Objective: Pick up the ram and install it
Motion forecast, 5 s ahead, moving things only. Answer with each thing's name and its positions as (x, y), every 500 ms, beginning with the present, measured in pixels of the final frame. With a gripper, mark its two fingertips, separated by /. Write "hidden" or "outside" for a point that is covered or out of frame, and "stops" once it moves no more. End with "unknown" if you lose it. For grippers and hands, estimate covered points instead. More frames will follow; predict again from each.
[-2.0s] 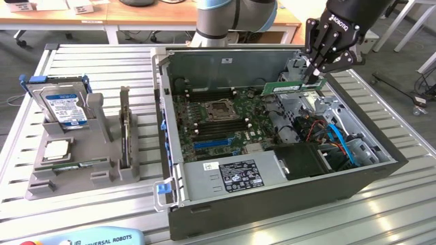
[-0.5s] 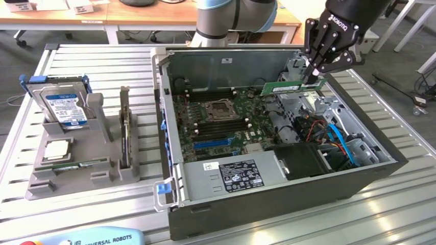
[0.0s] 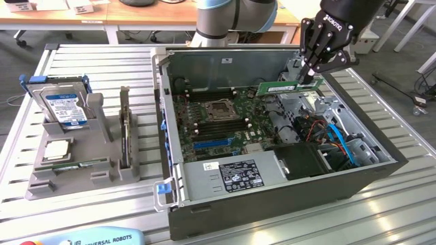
green RAM stick: (290, 87) (286, 87) (281, 87) (276, 87) (273, 87) (270, 87) (267, 87) (265, 86) (263, 84) (261, 83) (258, 82)
gripper: (303, 81)/(303, 81) (298, 81)/(299, 81) (294, 81)/(294, 82) (288, 81)/(288, 82) (283, 81)/(284, 82) (281, 82)/(282, 82) (279, 82)/(279, 83) (276, 82)/(276, 83) (276, 83)/(276, 83) (274, 80)/(274, 80) (270, 75)/(271, 76)

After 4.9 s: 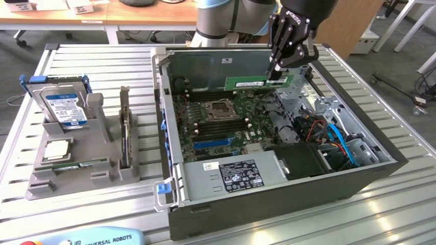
green RAM stick: (259, 82) (256, 78) (253, 75) (249, 70) (247, 68) (245, 65) (244, 64) (244, 65) (244, 66) (243, 69) (242, 73)
gripper: (271, 76)/(271, 77) (267, 72)/(268, 72) (264, 68)/(265, 68) (262, 65)/(262, 65) (259, 62)/(260, 63) (257, 60)/(258, 60) (256, 58)/(256, 59) (256, 58)/(256, 59) (255, 61)/(256, 61) (254, 65)/(255, 65) (253, 68)/(254, 68)

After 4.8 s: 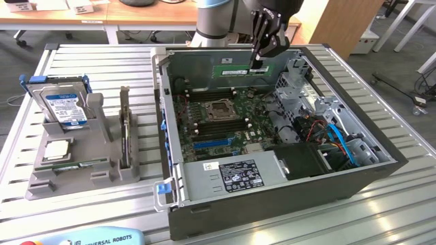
green RAM stick: (242, 71) (241, 74) (241, 77) (241, 80) (239, 81) (238, 81) (237, 81) stops
gripper: (254, 67)/(254, 67) (253, 70)/(253, 70) (252, 73)/(252, 74) (251, 76)/(251, 76) (251, 76)/(251, 76) (248, 76)/(249, 77) stops

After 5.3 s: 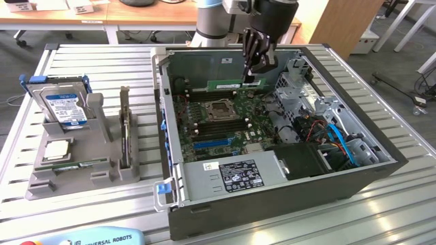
green RAM stick: (236, 85) (235, 87) (235, 90) (234, 92) (234, 94) (233, 96) (233, 97) (232, 99) (232, 101) (232, 103) (232, 104)
gripper: (247, 80)/(247, 81) (246, 83)/(246, 83) (245, 85)/(245, 86) (244, 88)/(245, 88) (244, 90)/(244, 90) (243, 92)/(243, 92) (243, 93)/(243, 94) (242, 95)/(242, 96) (242, 97)/(242, 98) (241, 99)/(241, 99) (241, 101)/(241, 101)

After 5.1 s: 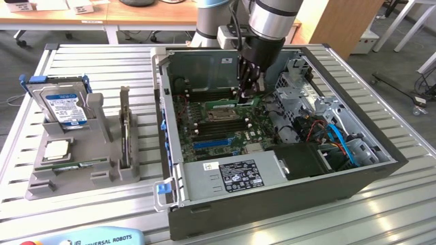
green RAM stick: (232, 105) (232, 106) (231, 107) (231, 108) (230, 109) (230, 110) (229, 111) stops
gripper: (241, 101)/(241, 101) (240, 102)/(240, 102) (240, 104)/(240, 104) (239, 105)/(240, 105) (239, 106)/(239, 107) (239, 107)/(239, 107) (239, 107)/(239, 107) stops

